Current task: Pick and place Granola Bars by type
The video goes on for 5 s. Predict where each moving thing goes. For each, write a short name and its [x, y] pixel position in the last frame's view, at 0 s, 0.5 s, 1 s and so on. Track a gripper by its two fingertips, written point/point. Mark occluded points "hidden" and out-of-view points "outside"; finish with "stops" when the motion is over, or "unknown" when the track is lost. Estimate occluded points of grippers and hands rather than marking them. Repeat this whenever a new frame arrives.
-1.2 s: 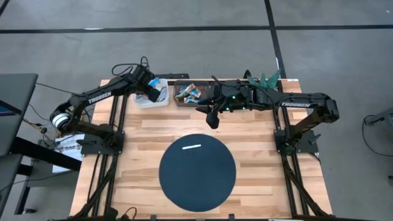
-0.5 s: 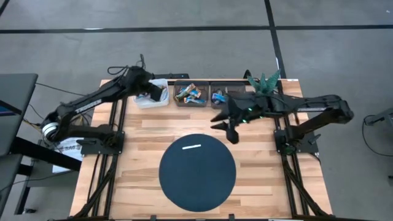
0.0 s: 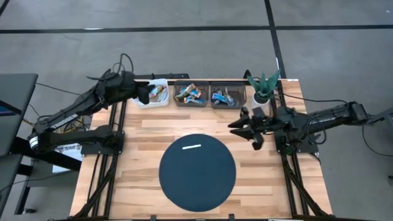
robot's left gripper: [150, 83]/[155, 86] [149, 84]/[153, 86] [149, 84]/[153, 86] [149, 85]/[154, 87] [151, 88]/[155, 90] [154, 92]/[157, 95] [161, 118]/[161, 124] [155, 119]/[156, 125] [154, 121]/[154, 127] stops
robot's right gripper: [229, 131]/[227, 127] [248, 127]/[245, 122] [254, 129]/[251, 124] [250, 134]/[248, 129] [242, 134]/[242, 130] stops

